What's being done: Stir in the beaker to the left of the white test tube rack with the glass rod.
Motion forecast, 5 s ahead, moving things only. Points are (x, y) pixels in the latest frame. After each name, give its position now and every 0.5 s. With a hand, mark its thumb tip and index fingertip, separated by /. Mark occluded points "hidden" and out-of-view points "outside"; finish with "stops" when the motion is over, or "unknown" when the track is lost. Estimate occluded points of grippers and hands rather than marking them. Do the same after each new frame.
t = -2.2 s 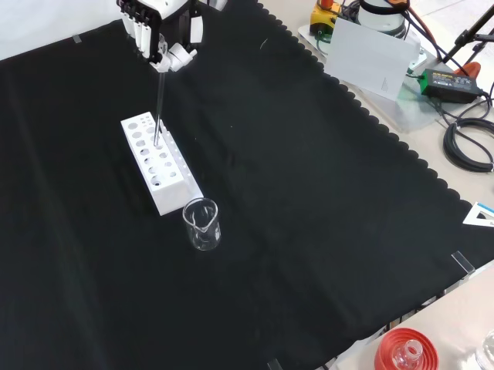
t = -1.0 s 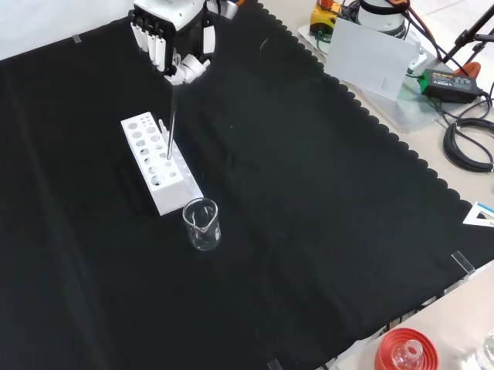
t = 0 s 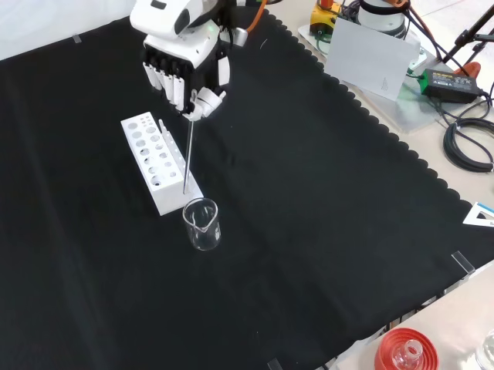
glass stirring rod: (190, 142) (195, 157) (201, 171) (203, 185) (204, 194) (202, 194) (198, 188) (194, 181) (201, 186) (206, 193) (198, 196)
white five-fingered robot hand: (194, 114)/(188, 109) (200, 131)/(193, 127) (205, 147)/(198, 144) (207, 161)/(200, 159) (207, 172)/(200, 170) (203, 172)/(196, 169) (199, 164)/(191, 161) (194, 156)/(186, 153) (202, 161)/(194, 160) (209, 170)/(201, 169) (199, 174)/(192, 172)

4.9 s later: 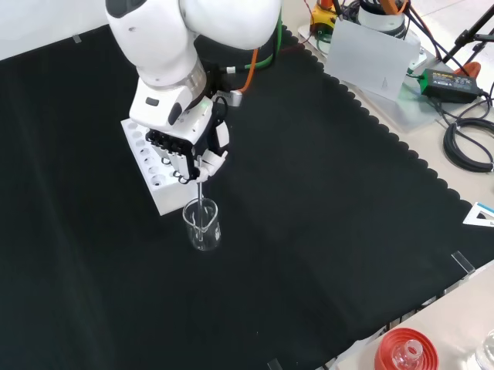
glass stirring rod: (200, 198) (190, 190) (198, 184) (207, 185) (206, 189) (199, 193) (200, 193) (206, 190) (210, 189) (207, 196) (204, 200)
white five-fingered robot hand: (202, 177)/(194, 174) (188, 166)/(181, 163) (199, 160)/(192, 158) (211, 161)/(203, 158) (209, 166)/(202, 164) (202, 170)/(194, 168) (202, 170)/(195, 168) (209, 168)/(201, 165) (214, 167)/(206, 165) (211, 174)/(204, 172) (207, 178)/(200, 176)

